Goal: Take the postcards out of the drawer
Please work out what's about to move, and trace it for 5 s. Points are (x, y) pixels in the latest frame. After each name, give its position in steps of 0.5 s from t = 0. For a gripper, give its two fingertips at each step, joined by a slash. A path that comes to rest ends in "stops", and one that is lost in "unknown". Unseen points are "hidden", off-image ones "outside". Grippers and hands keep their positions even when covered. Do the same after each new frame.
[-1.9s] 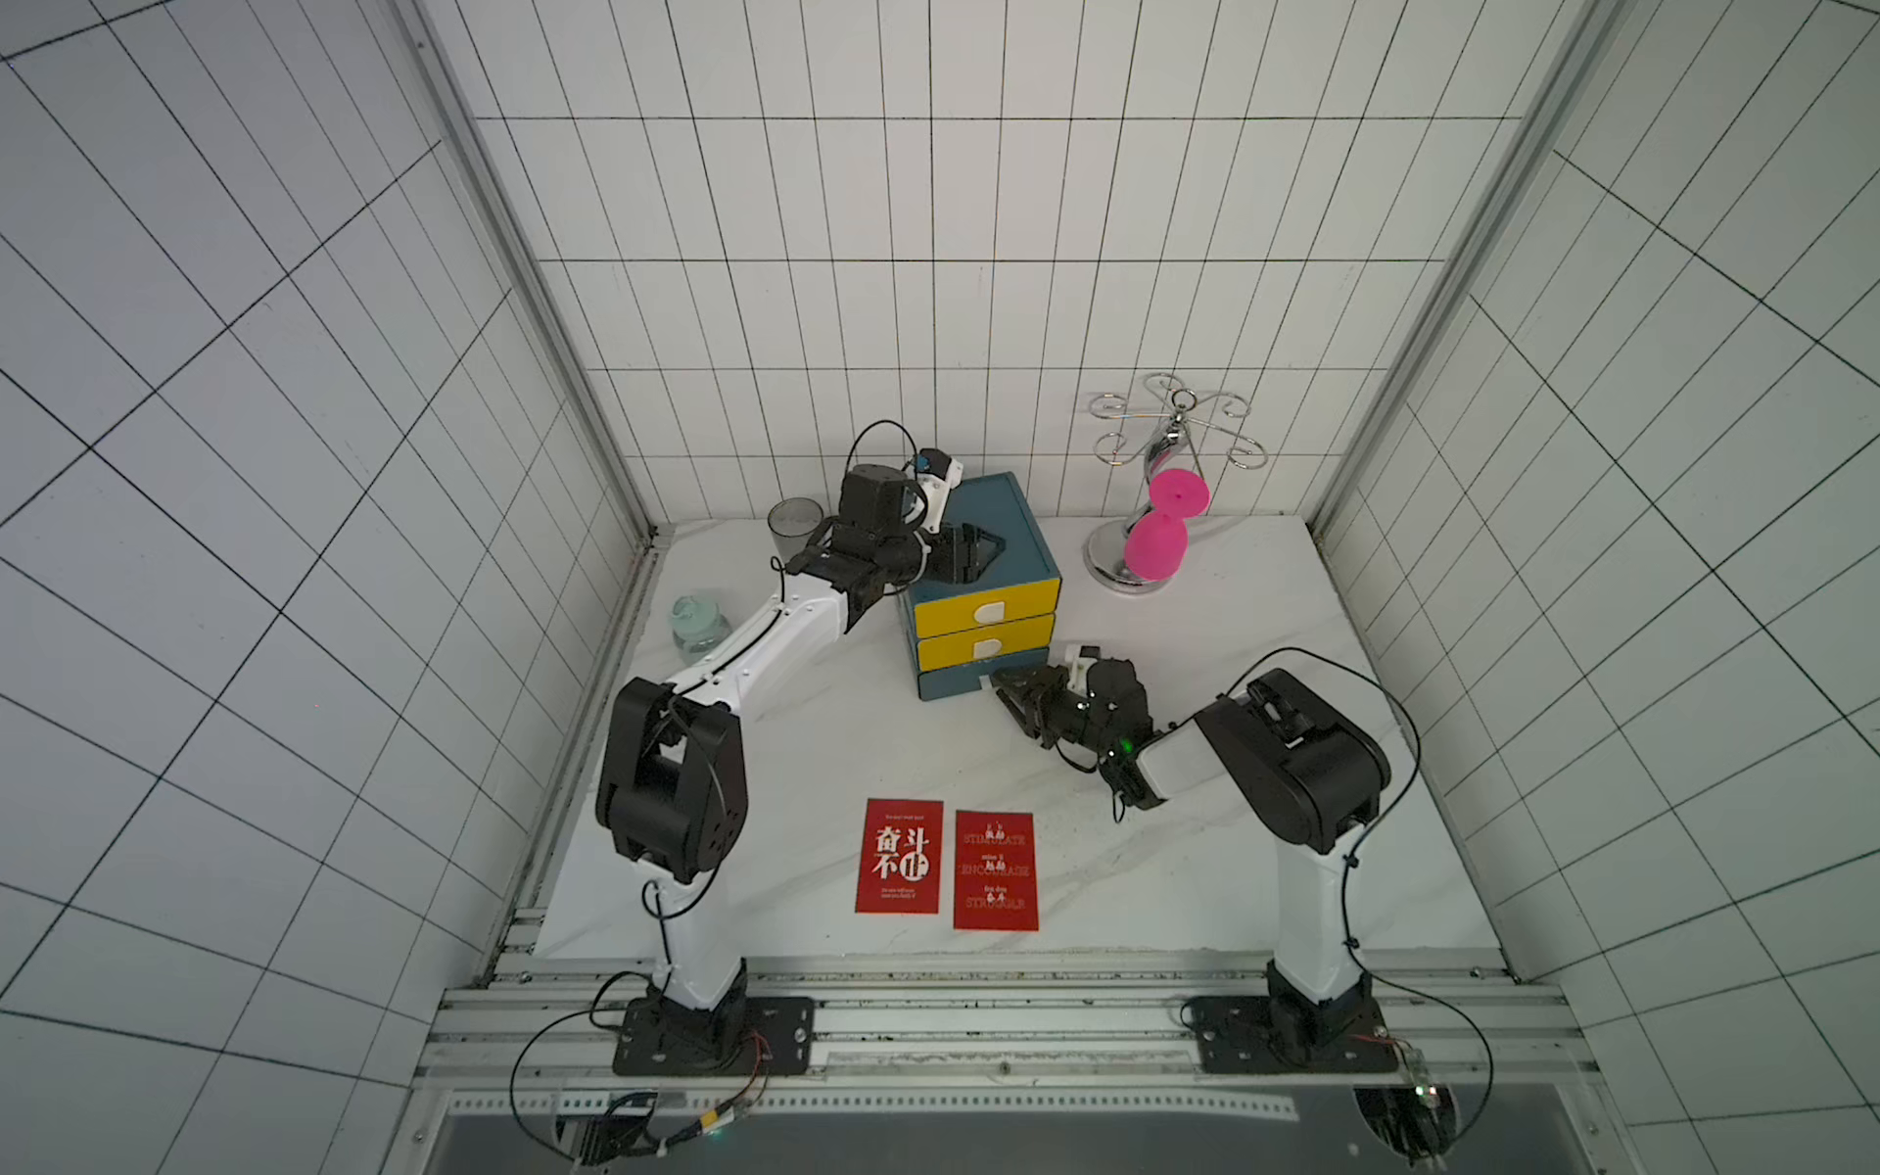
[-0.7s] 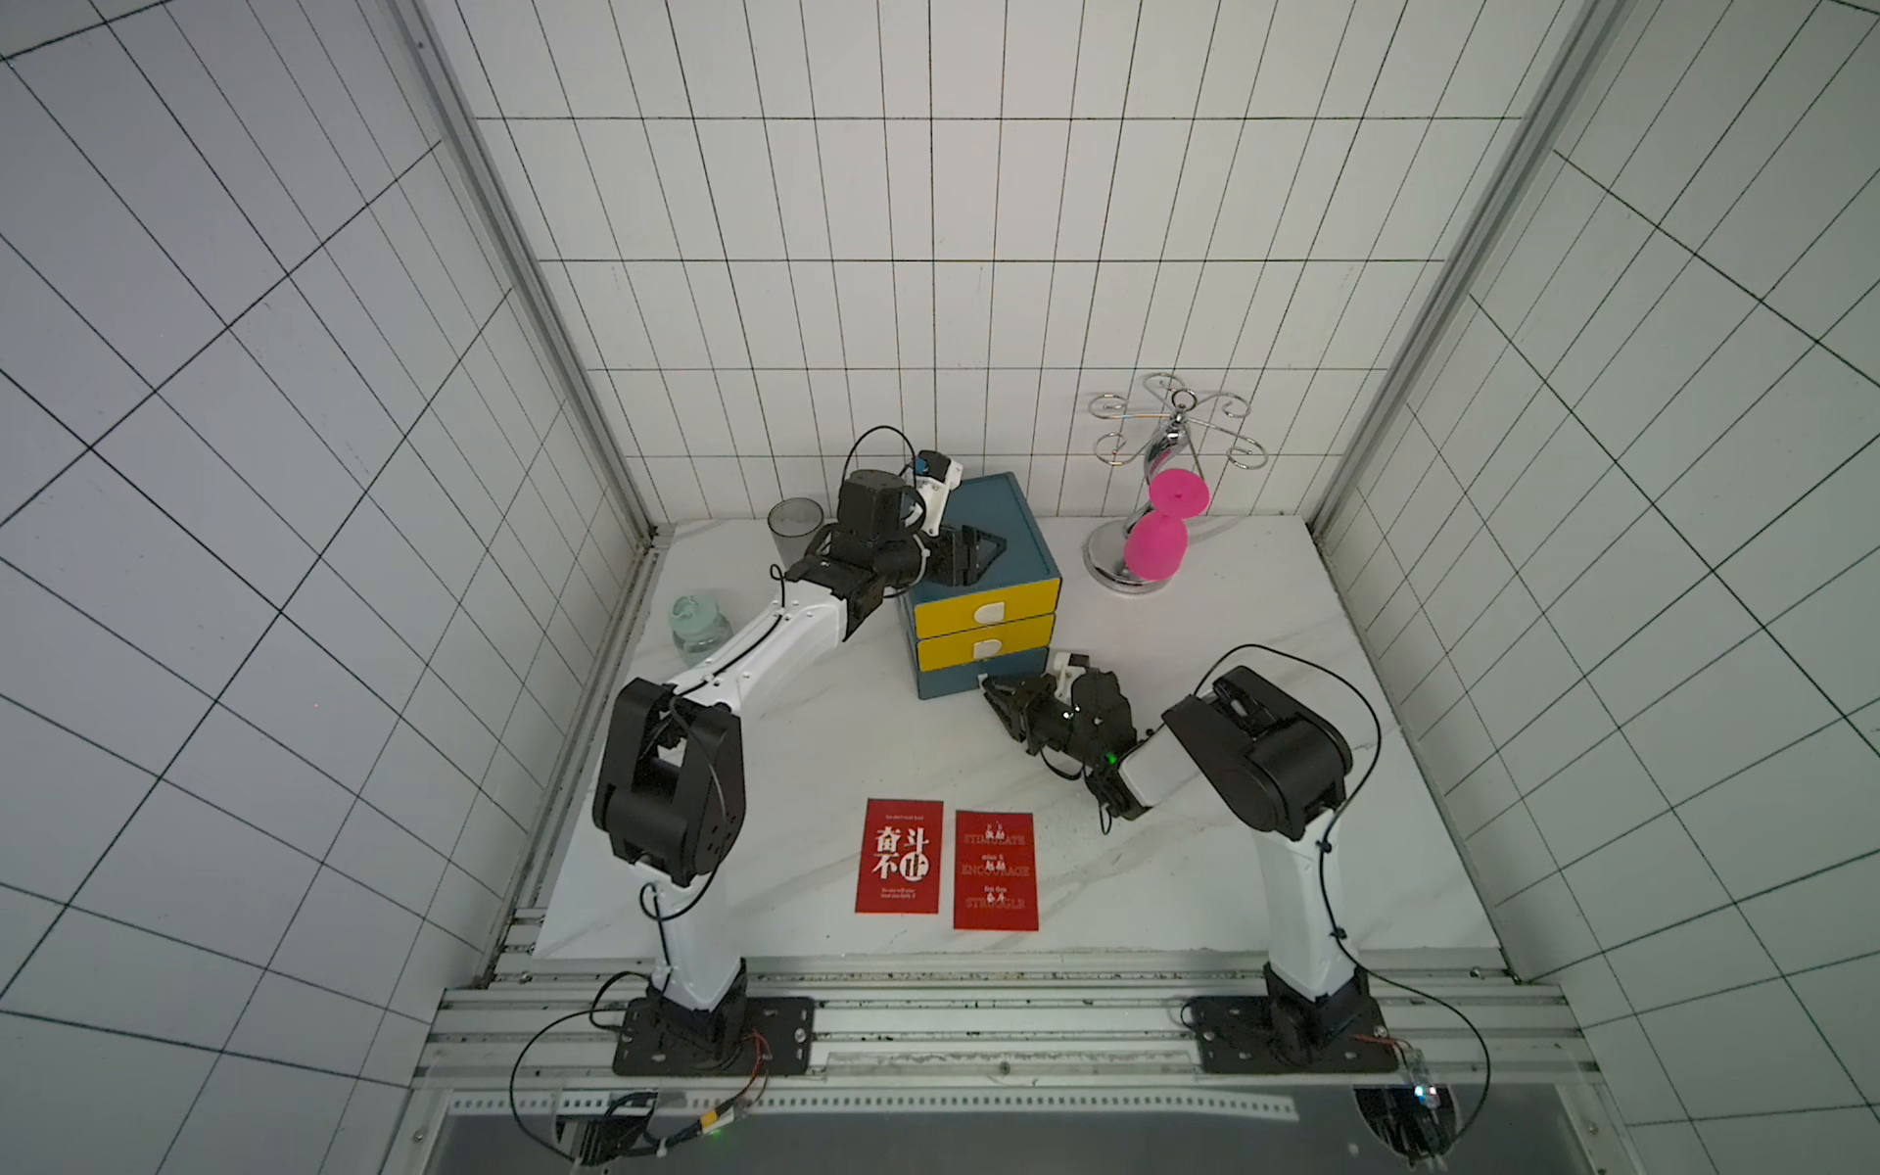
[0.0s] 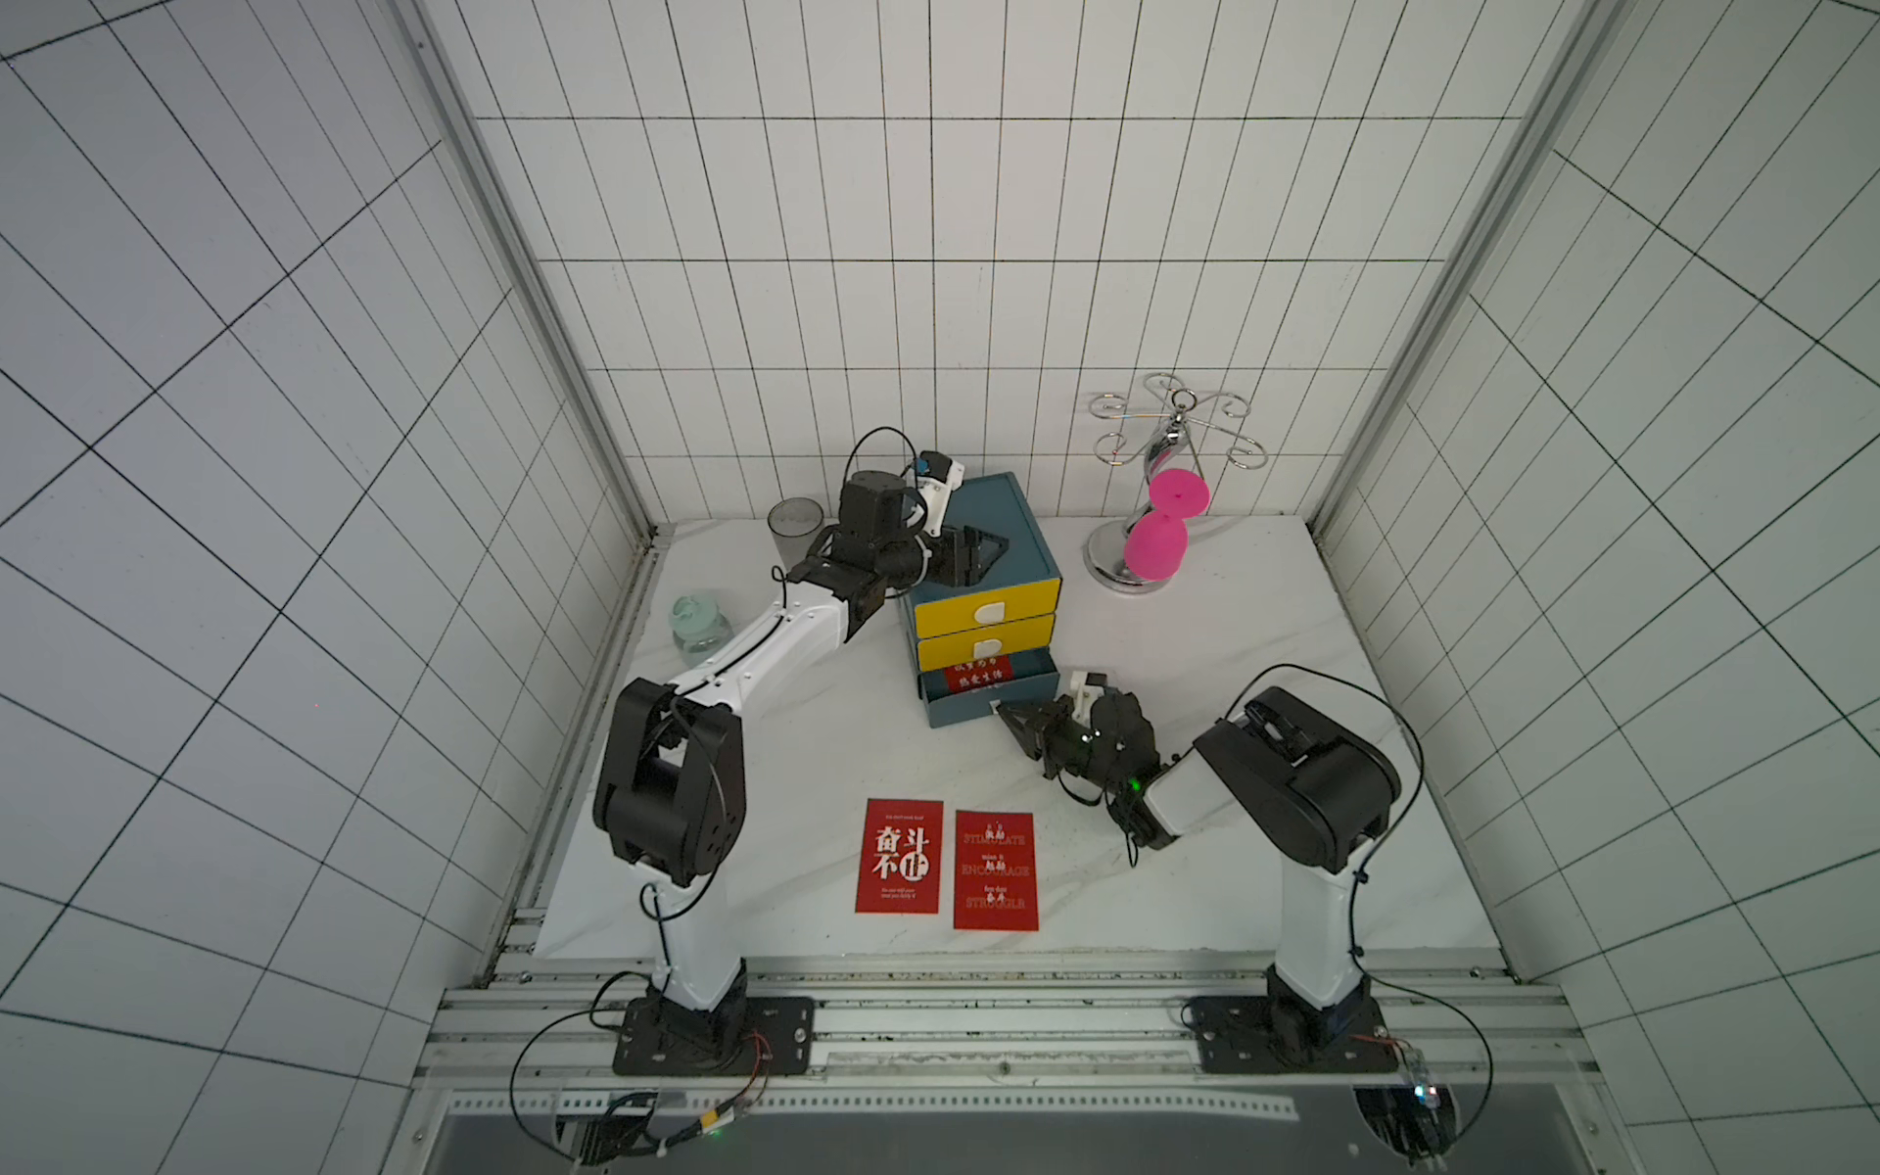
teal drawer: (978, 652) (991, 695) (996, 714) stops
red postcard with two lines of text: (975, 661) (985, 701) (990, 717) stops
robot's left gripper: (974, 541)/(1007, 548) (974, 541)/(1008, 548) (974, 541)/(1008, 548) (971, 545)/(1006, 551) (952, 553)/(990, 554) (903, 612)/(945, 608) (904, 724)/(948, 718) (912, 751)/(952, 747) stops
robot's right gripper: (999, 708)/(999, 709) (1006, 756)/(1006, 757) (1014, 776)/(1014, 777) (1016, 769)/(1021, 782) (1038, 762)/(1053, 780) (1039, 715)/(1071, 728) (1001, 718)/(1043, 725) (989, 722)/(1034, 727) (985, 724)/(1031, 729) (987, 718)/(1034, 724) (974, 713)/(1018, 722)

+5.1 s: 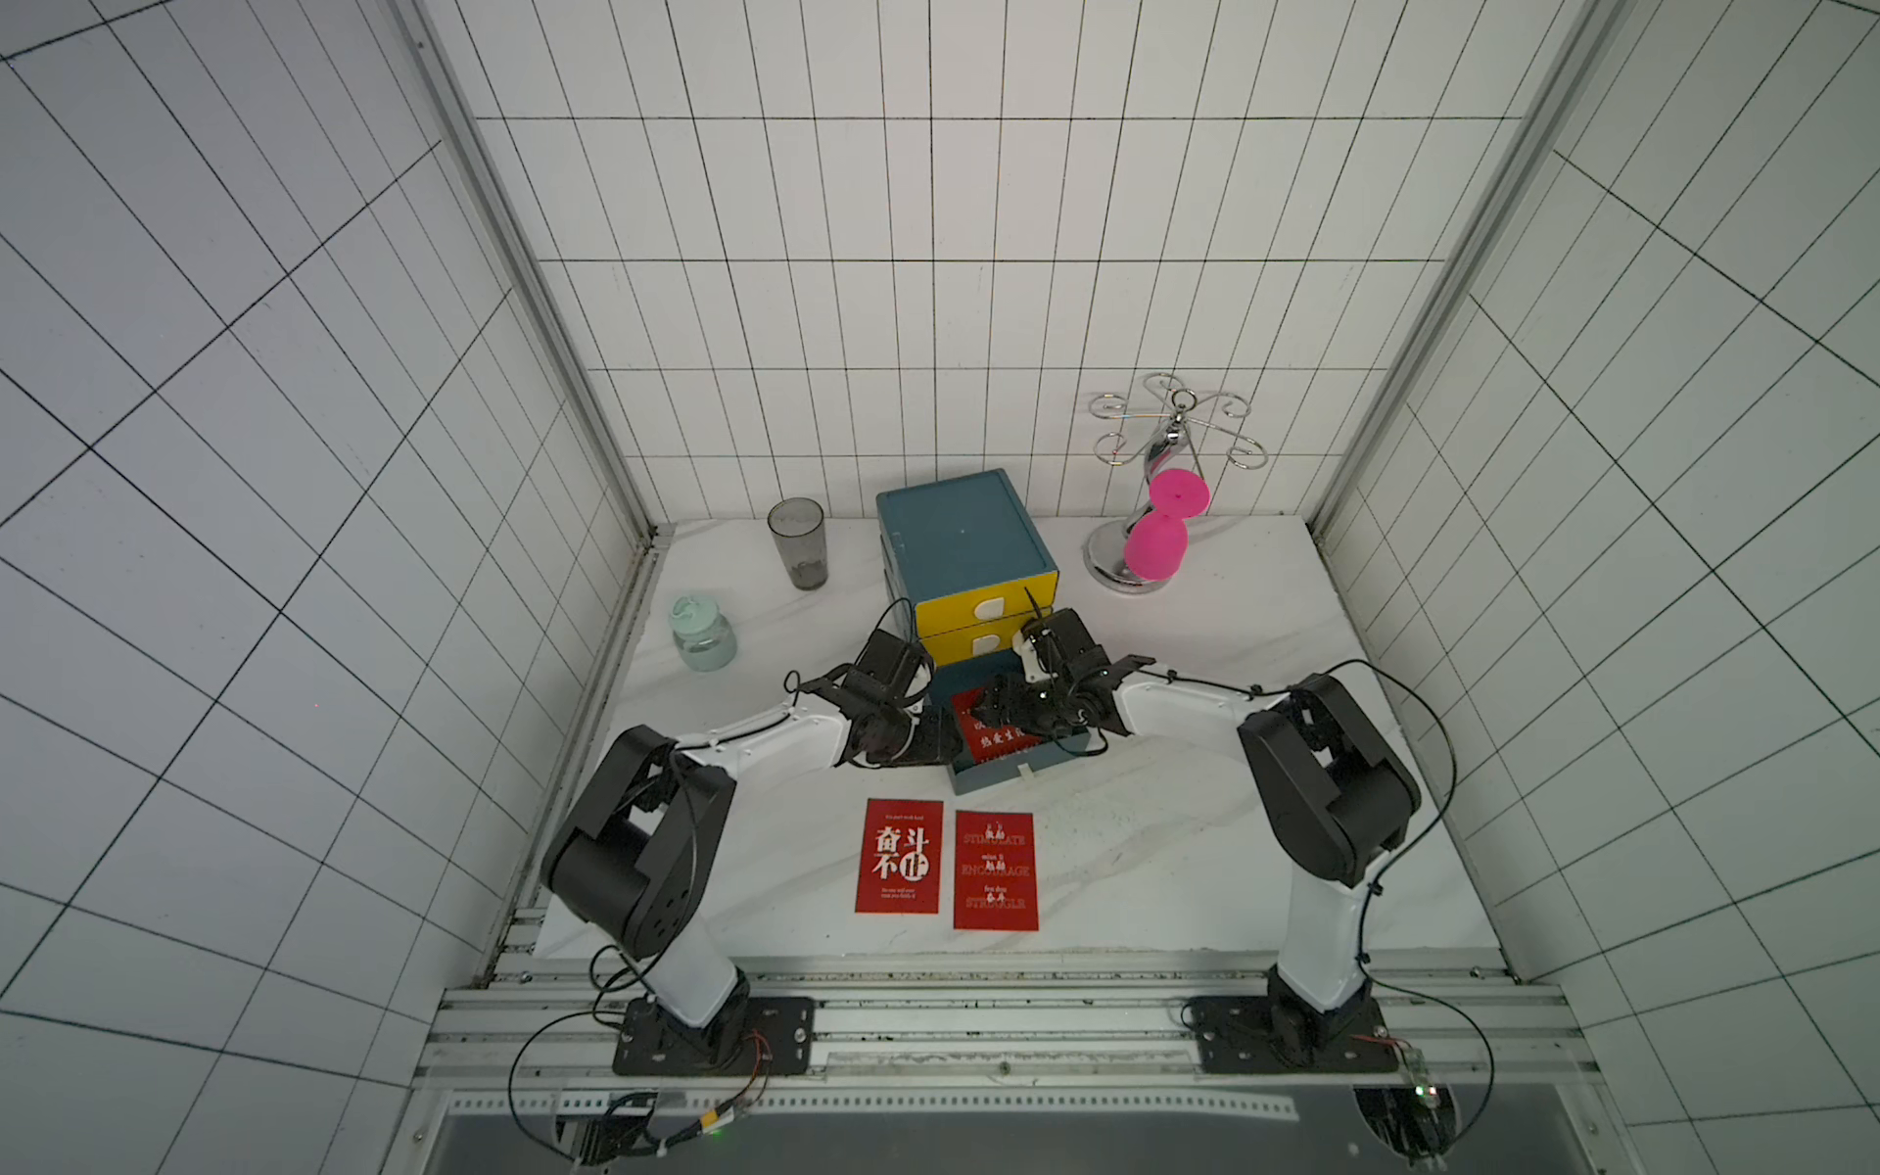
robot's left gripper: (927, 749)/(961, 747) (928, 748)/(962, 746) (931, 743)/(964, 741) (933, 743)/(965, 741) (935, 741)/(967, 739) (938, 740)/(969, 738) (937, 740)/(969, 738) (935, 738)/(967, 736) (939, 738)/(971, 736) (939, 737)/(971, 735) (914, 686)/(948, 680)
robot's right gripper: (971, 713)/(1014, 722) (968, 711)/(1006, 722) (987, 705)/(1036, 708) (982, 721)/(1031, 722) (963, 717)/(1007, 722) (964, 711)/(1001, 719) (965, 699)/(996, 709) stops

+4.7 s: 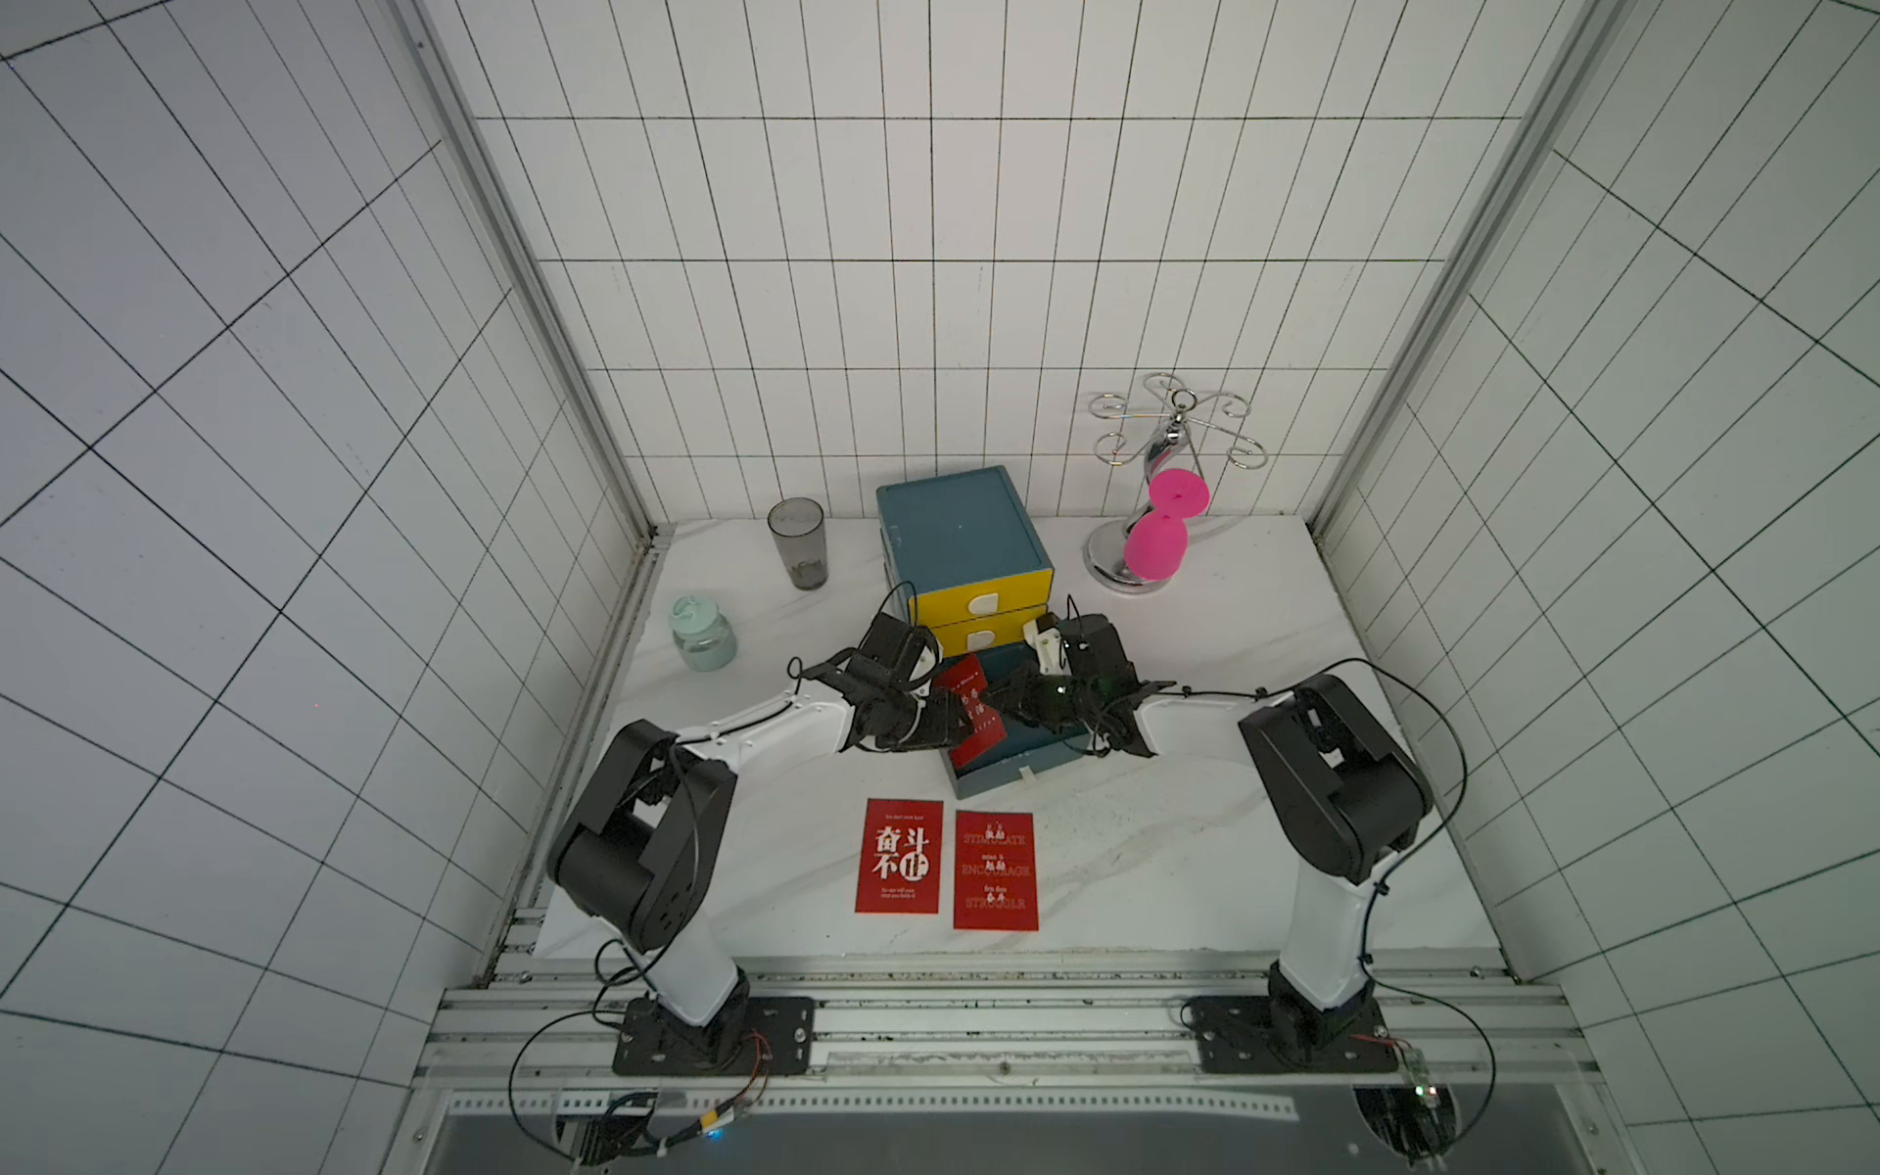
red postcard with two lines of text: (967, 711) (980, 698) (993, 684) (1047, 742) (1066, 763) (1072, 769) (1072, 772) (1076, 815) (1084, 847) (1092, 855) (1093, 862)
robot's left gripper: (938, 733)/(971, 729) (894, 674)/(929, 667) (891, 690)/(925, 682) (961, 734)/(986, 727) (1010, 745)/(1029, 737) (1028, 744)/(1039, 738) (1037, 741)/(1037, 740) (1050, 766)/(1050, 766) (1064, 808)/(1064, 808) (1065, 820)/(1066, 820) (1049, 829)/(1063, 824)
robot's right gripper: (981, 696)/(982, 697) (990, 685)/(991, 686) (1016, 664)/(1017, 664) (1074, 733)/(1074, 734) (1095, 753)/(1095, 753) (1098, 757)/(1099, 758) (1099, 762)/(1099, 762) (1138, 706)/(1166, 746) (1159, 689)/(1189, 728) stops

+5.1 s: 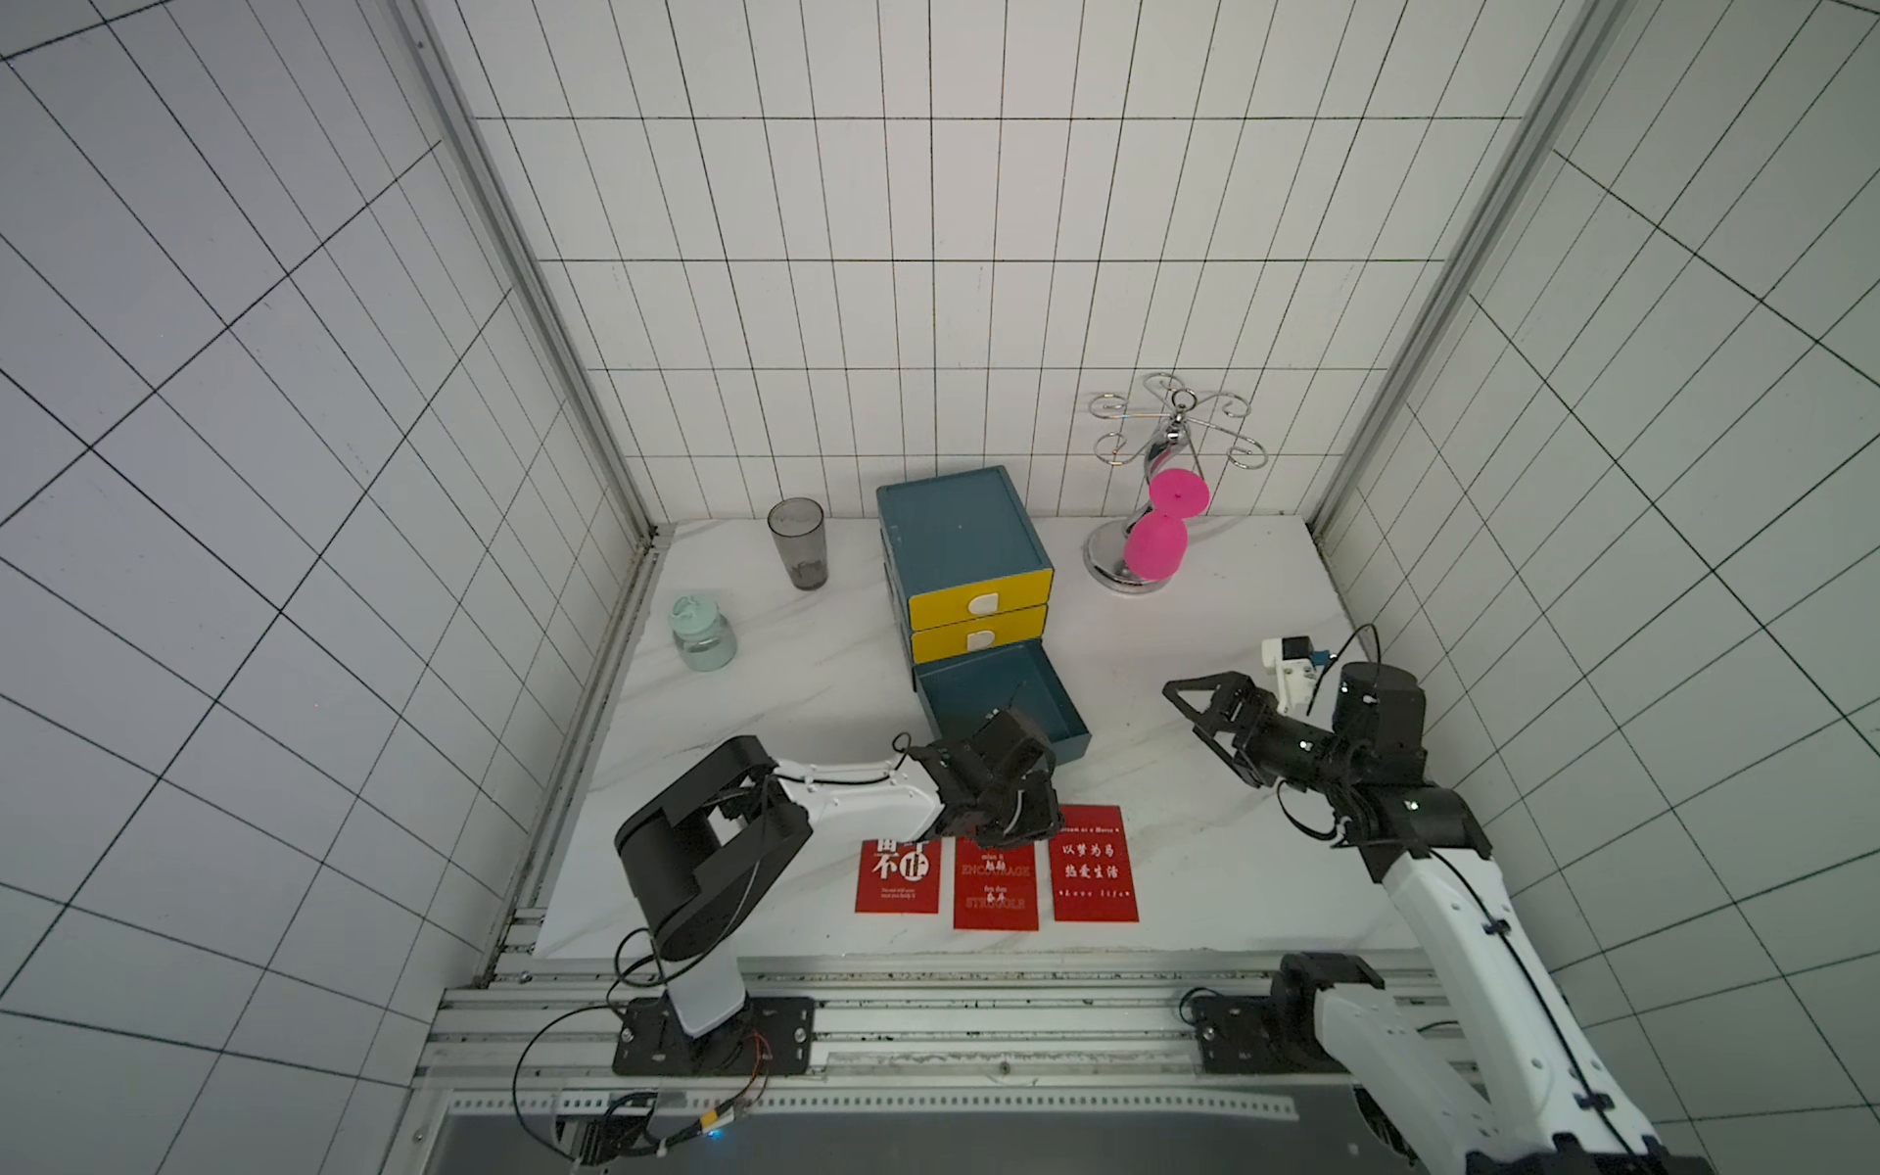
teal drawer: (1002, 720) (1002, 720) (1002, 720) (1002, 720) (1000, 715) (990, 690) (980, 664) (971, 640) (967, 628) stops
robot's left gripper: (1049, 827)/(1063, 823) (1042, 813)/(1060, 808) (962, 666)/(988, 661) (946, 534)/(976, 533) (977, 530)/(1005, 532) (988, 533)/(1014, 535) (988, 535)/(1014, 537) (984, 538)/(1010, 541) (974, 540)/(1001, 543) (972, 540)/(1000, 543) (957, 528)/(989, 529)
robot's right gripper: (1166, 688)/(1194, 726) (1165, 696)/(1194, 735) (1142, 771)/(1168, 809) (1097, 764)/(1110, 784) (1047, 763)/(1055, 775) (1028, 735)/(1034, 746) (1006, 699)/(1010, 709) (992, 679)/(994, 687) (991, 657)/(992, 664) (991, 659)/(992, 665) (1018, 664)/(1025, 674)

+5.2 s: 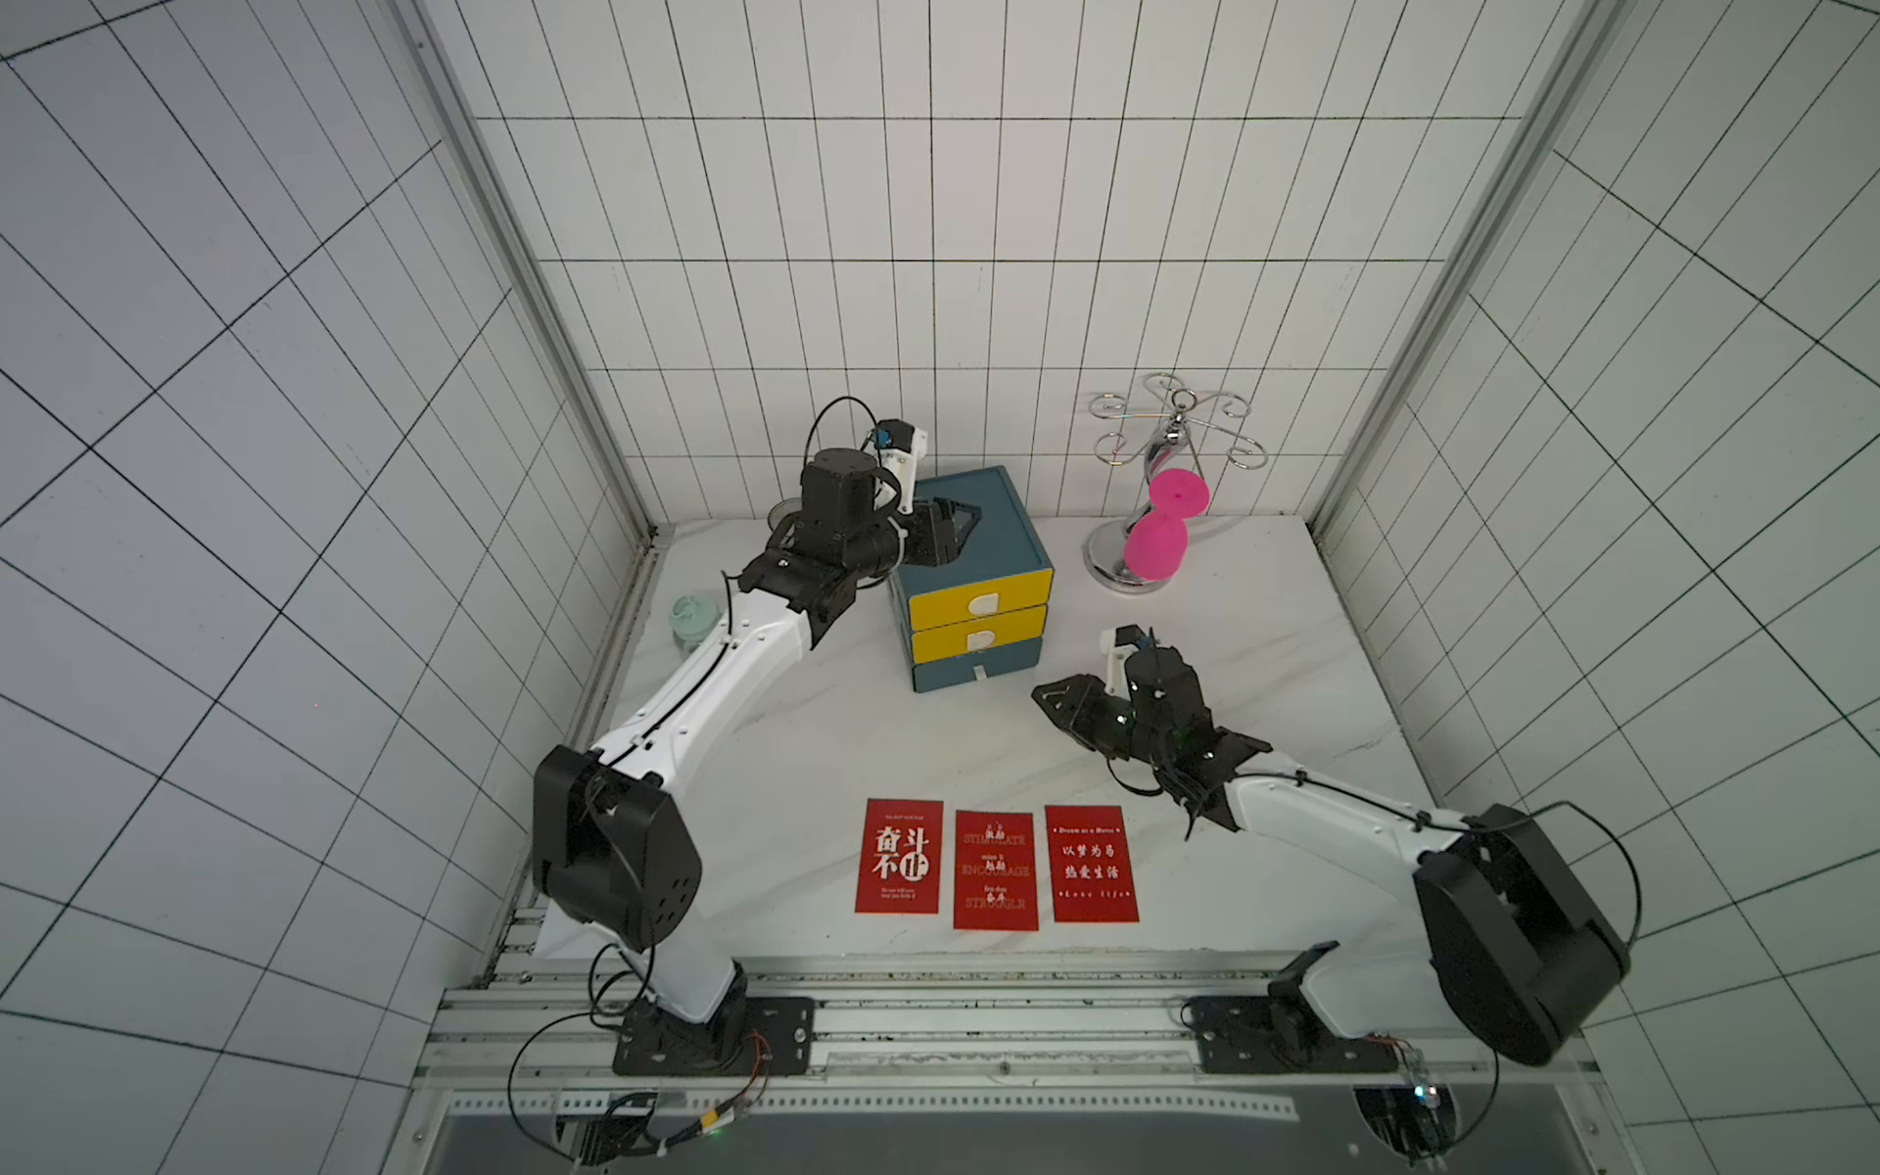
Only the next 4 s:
robot's left gripper: (945, 511)/(978, 513) (896, 589)/(930, 587) (828, 633)/(867, 627) (769, 683)/(813, 671) (707, 682)/(765, 663) stops
robot's right gripper: (1034, 693)/(1046, 702) (1069, 777)/(1087, 784) (1085, 777)/(1104, 783) (1093, 788)/(1113, 793) (1185, 678)/(1239, 690) (1225, 681)/(1295, 702) (1210, 674)/(1280, 685) stops

